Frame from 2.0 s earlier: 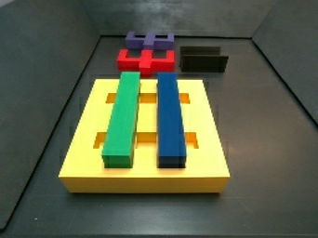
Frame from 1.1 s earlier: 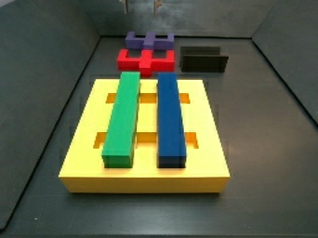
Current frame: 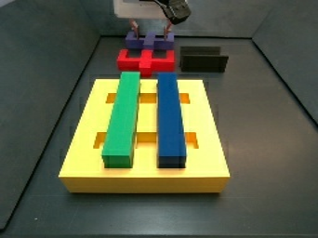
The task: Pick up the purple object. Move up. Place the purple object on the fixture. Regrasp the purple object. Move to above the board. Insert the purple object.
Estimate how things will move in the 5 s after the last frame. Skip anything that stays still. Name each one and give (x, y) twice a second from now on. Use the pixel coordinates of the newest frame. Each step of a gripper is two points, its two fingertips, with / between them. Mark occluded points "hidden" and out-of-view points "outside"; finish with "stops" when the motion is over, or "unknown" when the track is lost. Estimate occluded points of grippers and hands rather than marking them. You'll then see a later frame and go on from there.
purple three-pronged block: (150, 42) (150, 42) (150, 42) (151, 42) (152, 42) (152, 41) (151, 40) (151, 40) (156, 26) (165, 20) (177, 18)
robot gripper: (138, 40)/(165, 40) (139, 50)/(166, 51) (141, 50)/(163, 51) (143, 50)/(160, 51) (146, 51)/(157, 52) (145, 50)/(156, 51) (144, 49)/(156, 50) (145, 49)/(156, 50) (149, 35)/(161, 35) (158, 27)/(171, 27) (170, 25)/(184, 25)

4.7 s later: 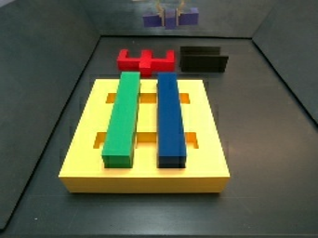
purple three-pronged block: (170, 19) (181, 18) (192, 18) (202, 20) (209, 21) (216, 21) (211, 32) (207, 43) (205, 49) stops
robot gripper: (163, 26)/(177, 26) (175, 25)/(188, 24) (185, 24)/(199, 23) (195, 25)/(209, 25) (203, 23)/(218, 22) (210, 19)/(226, 18) (206, 30)/(221, 29) (202, 40)/(217, 40) (195, 44)/(221, 44) (189, 36)/(224, 36) (189, 29)/(224, 29)

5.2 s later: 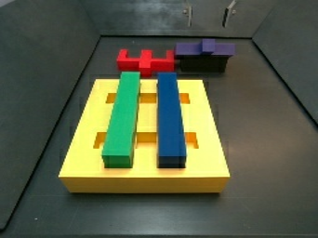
robot gripper: (190, 27)/(224, 27) (194, 20)/(227, 21) (198, 25)/(231, 25) (193, 33)/(227, 32) (192, 37)/(226, 37) (192, 42)/(225, 42) (190, 46)/(224, 45) (189, 49)/(223, 48) (197, 46)/(218, 46) (202, 45)/(217, 45) (203, 44)/(217, 44)

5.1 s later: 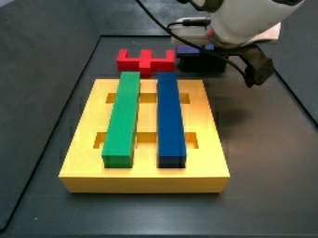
purple three-pronged block: (207, 49) (210, 24) (213, 0) hidden hidden hidden hidden (149, 6) (147, 38) (147, 75) (145, 95)
robot gripper: (203, 44)/(217, 44) outside outside outside outside outside outside outside (129, 21)/(164, 21) (132, 65)/(163, 65) (130, 85)/(160, 85)

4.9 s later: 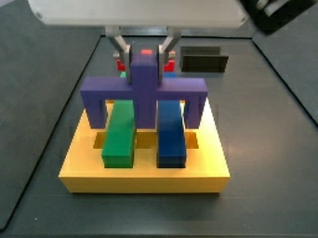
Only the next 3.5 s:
purple three-pronged block: (145, 93) (145, 101) (145, 110) (145, 116) (142, 113) (141, 109) (141, 114) (141, 115)
robot gripper: (130, 83)/(160, 83) (130, 92)/(160, 92) (130, 101)/(160, 101) (130, 108)/(159, 108) (127, 103)/(156, 104) (125, 99)/(154, 100) (125, 104)/(154, 105) (127, 105)/(156, 105)

